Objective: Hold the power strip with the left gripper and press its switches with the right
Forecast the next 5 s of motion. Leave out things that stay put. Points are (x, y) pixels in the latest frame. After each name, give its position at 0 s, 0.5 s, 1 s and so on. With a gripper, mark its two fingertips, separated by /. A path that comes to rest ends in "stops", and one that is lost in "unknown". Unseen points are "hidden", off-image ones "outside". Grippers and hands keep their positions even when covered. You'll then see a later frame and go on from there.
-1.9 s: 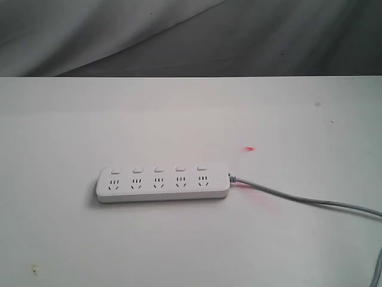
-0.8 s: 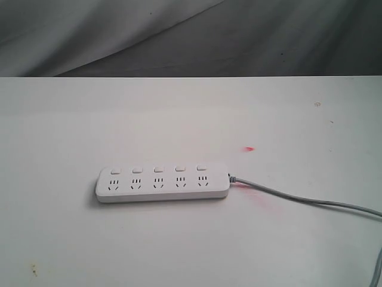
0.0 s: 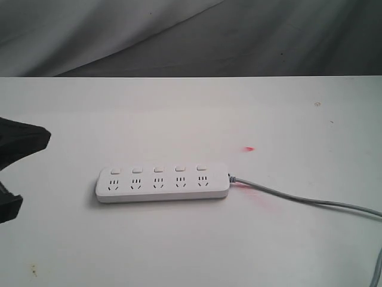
robot's left gripper: (52, 136)/(52, 136) (92, 139)/(92, 139) (65, 161)/(65, 161) (67, 182)/(67, 182) (72, 149)/(83, 195) (87, 155)/(94, 199) (102, 159)/(102, 199) (106, 165)/(106, 203) (107, 171)/(105, 207) stops

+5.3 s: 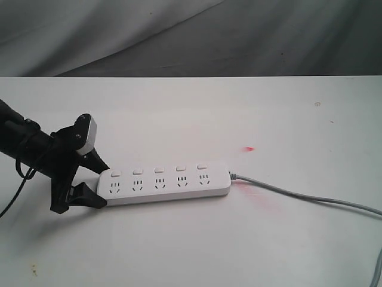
robot's right gripper: outside outside outside outside outside (326, 122)/(326, 122) (196, 127)/(196, 127) (125, 140)/(125, 140) (108, 162)/(115, 146) (110, 168)/(116, 151) (111, 167)/(117, 150)

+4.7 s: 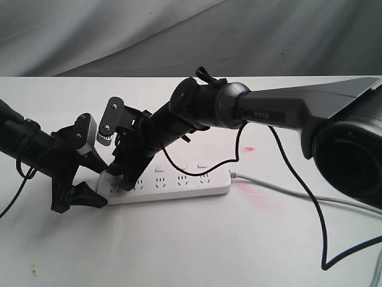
robot's right gripper: (110, 170)/(116, 154) (111, 167)/(117, 150) (113, 171)/(117, 153) (114, 174)/(118, 157) (114, 176)/(117, 159) (122, 162)/(124, 144) (134, 164)/(136, 147) (135, 163)/(138, 146) (131, 171)/(134, 154) (138, 170)/(141, 153) (133, 176)/(136, 159)

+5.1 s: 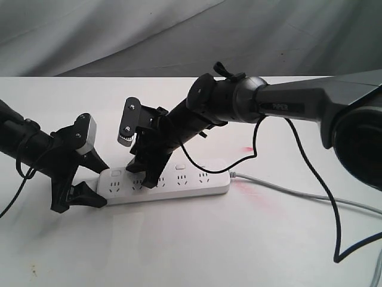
robot's right gripper: (132, 176)/(136, 159) (140, 162)/(142, 145) (154, 161)/(156, 145) (155, 167)/(157, 151) (155, 175)/(158, 159) (156, 174)/(159, 159) (168, 158)/(170, 141) (179, 164)/(180, 147) (179, 172)/(181, 156) (184, 156)/(186, 140) (200, 162)/(202, 147)

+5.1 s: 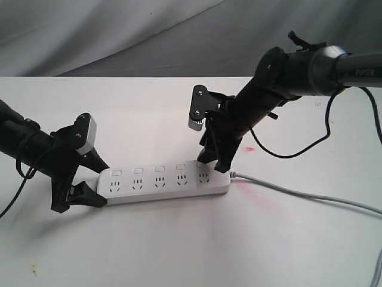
robot's right gripper: (200, 160)/(202, 144) (200, 160)/(203, 144) (199, 166)/(202, 151) (200, 162)/(202, 146) (220, 119)/(220, 116) (280, 160)/(280, 160) (307, 143)/(307, 143) outside outside outside outside

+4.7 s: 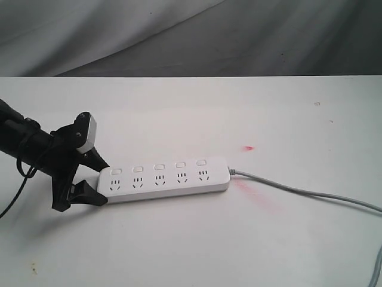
robot's left gripper: (107, 170)/(105, 202) (107, 170)/(105, 202) (107, 170)/(105, 202) (99, 153)/(106, 195) (39, 63)/(68, 96) outside outside outside stops

